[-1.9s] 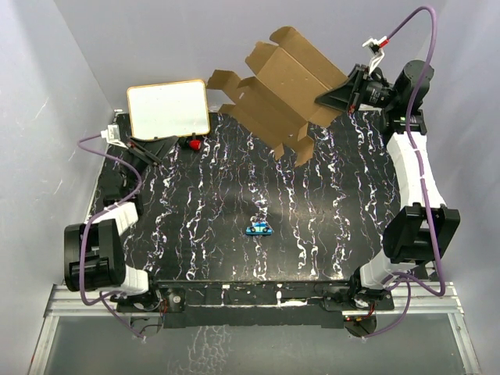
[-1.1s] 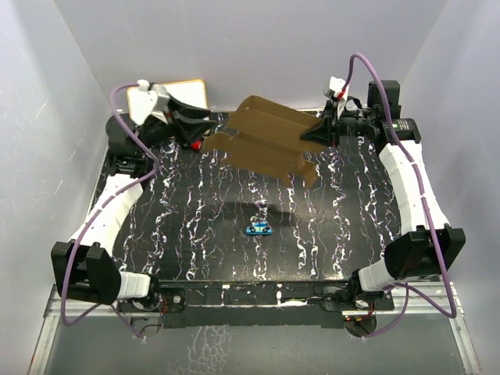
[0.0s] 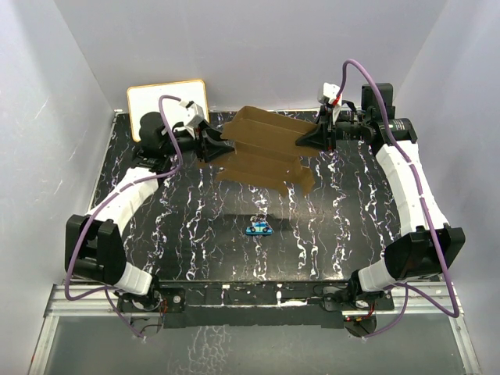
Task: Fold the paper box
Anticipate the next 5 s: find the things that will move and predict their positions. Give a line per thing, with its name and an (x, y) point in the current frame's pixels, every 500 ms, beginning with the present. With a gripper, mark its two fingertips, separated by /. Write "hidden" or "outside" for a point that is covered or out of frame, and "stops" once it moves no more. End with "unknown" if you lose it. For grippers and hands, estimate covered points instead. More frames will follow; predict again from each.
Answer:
robot's left gripper: (231, 138)/(234, 148) (236, 138)/(238, 146) (241, 146)/(241, 147) (214, 128)/(224, 147) (224, 119)/(232, 132) (245, 133)/(245, 134) (236, 130)/(236, 130) (234, 126)/(234, 127) stops
robot's right gripper: (295, 141)/(295, 140) (293, 142)/(293, 142) (292, 142)/(292, 141) (295, 144)/(295, 143) (295, 145)/(295, 144) (294, 145)/(294, 144) (320, 149)/(322, 140) (299, 151)/(301, 146) (290, 156)/(291, 148) (288, 153)/(288, 148) (288, 153)/(288, 152)

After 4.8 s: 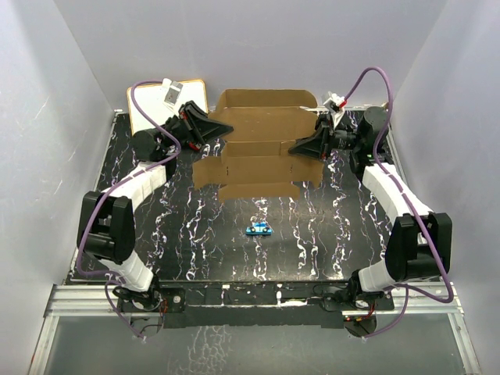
brown cardboard box: (261, 144) (259, 148) (258, 152) (257, 153) (257, 153) (262, 150) (268, 146) (274, 141) (277, 130) (277, 124) (277, 122)
robot's left gripper: (234, 126)/(234, 126) (234, 128)/(234, 128) (234, 134)/(234, 135) (235, 136)/(235, 137) (236, 136)/(235, 137) (236, 137)/(236, 138) (236, 137)/(236, 138) (206, 127)/(212, 133) (187, 148)/(191, 148) (205, 158)/(208, 159) (213, 155)/(217, 157)
robot's right gripper: (288, 149)/(288, 148) (306, 154)/(308, 140) (307, 140)/(310, 118) (286, 144)/(288, 134) (286, 142)/(287, 136) (287, 135)/(287, 129) (285, 136)/(285, 135) (309, 126)/(310, 125) (312, 116)/(312, 115) (313, 110)/(313, 109) (313, 108)/(313, 108)

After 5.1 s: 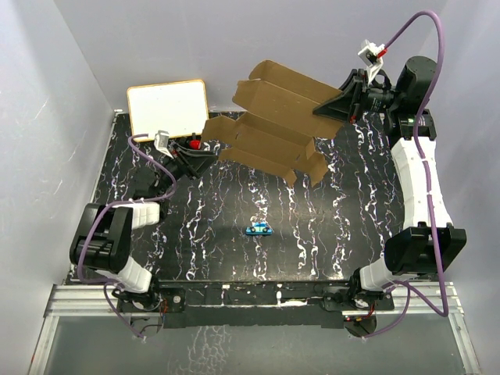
robot's left gripper: (214, 152)/(218, 155) (223, 153)/(225, 158) (229, 157)/(231, 162) (222, 156)/(225, 164) (201, 145)/(201, 149) (220, 151)/(219, 155) (223, 156)/(221, 161) (229, 161)/(226, 167) (231, 161)/(229, 165) (233, 159)/(231, 162) (227, 153)/(225, 157)

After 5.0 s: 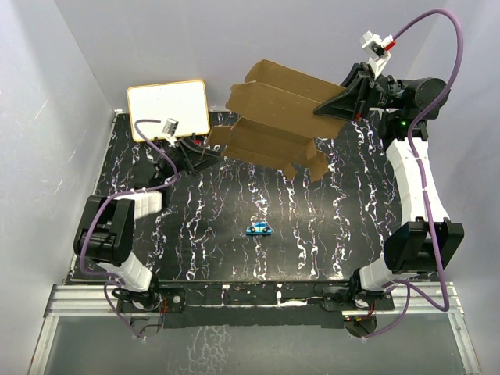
brown cardboard box: (278, 120) (274, 125) (273, 126) (274, 127) (275, 125) (276, 124) (277, 125) (282, 126) (287, 140) (288, 165) (283, 179)
robot's left gripper: (224, 155)/(222, 158) (203, 153)/(203, 153) (218, 155)/(217, 158) (224, 160)/(222, 164) (230, 163)/(228, 167) (233, 162)/(232, 164) (233, 162)/(232, 163) (197, 164)/(197, 162) (188, 156)/(192, 155) (191, 160)/(199, 157) (200, 169)/(211, 167)
robot's right gripper: (314, 109)/(314, 108) (314, 109)/(314, 108) (314, 109)/(314, 108) (314, 109)/(314, 108) (314, 109)/(314, 108) (314, 109)/(314, 108) (315, 109)/(315, 108) (318, 109)/(318, 109) (314, 134)/(314, 133) (315, 152)/(316, 151) (304, 165)/(304, 164)

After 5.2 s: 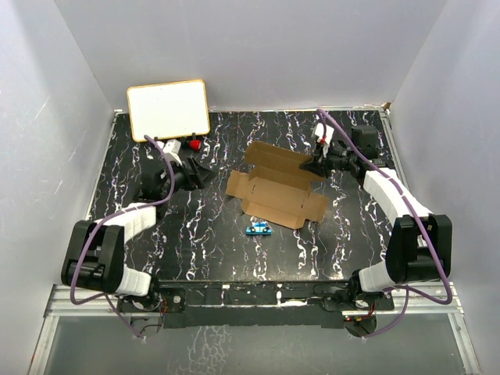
brown cardboard box: (278, 184) (277, 186) (275, 184) (271, 188) (268, 191) (272, 172) (274, 157) (274, 147) (274, 143) (277, 149) (282, 156)
blue toy car: (259, 229) (259, 229) (259, 229) (256, 237) (252, 248) stops
robot's left gripper: (205, 174)/(217, 173) (217, 178)/(232, 178) (228, 186)/(229, 186) (229, 184)/(230, 184) (211, 170)/(227, 168) (240, 183)/(251, 174) (257, 167)/(266, 156) (262, 160)/(269, 152) (269, 150)/(271, 149) (269, 152)/(273, 148) (218, 154)/(232, 153)
robot's right gripper: (299, 166)/(300, 165) (297, 167)/(298, 166) (296, 168)/(296, 167) (293, 173)/(293, 172) (292, 172)/(292, 172) (297, 160)/(297, 159) (298, 146)/(298, 146) (297, 146)/(297, 146) (294, 149)/(294, 149) (295, 149)/(295, 149) (310, 148)/(310, 148)

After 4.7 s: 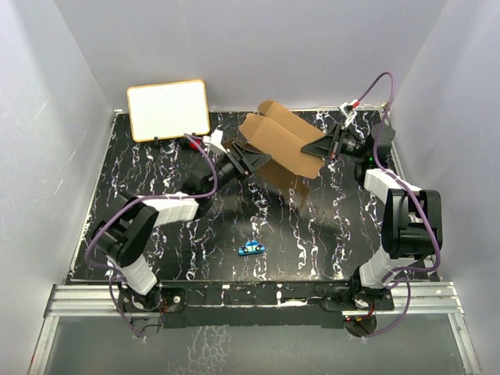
brown cardboard box: (278, 151) (282, 155) (284, 150) (286, 152) (287, 153) (289, 152) (289, 154) (284, 163) (279, 171) (276, 174) (276, 174)
robot's left gripper: (262, 161)/(270, 155) (208, 157)/(224, 156) (201, 170)/(220, 175) (205, 166)/(222, 171) (217, 163)/(233, 168) (232, 163)/(245, 167) (244, 163)/(244, 163) (236, 169)/(237, 169) (230, 182)/(231, 182) (228, 189)/(229, 189) (228, 189)/(229, 189)
robot's right gripper: (302, 147)/(302, 147) (310, 148)/(310, 148) (305, 147)/(305, 147) (306, 149)/(306, 149) (306, 150)/(306, 150) (308, 147)/(308, 146) (308, 147)/(308, 147) (305, 146)/(305, 146) (298, 161)/(298, 160) (295, 167)/(295, 167) (295, 167)/(296, 167)

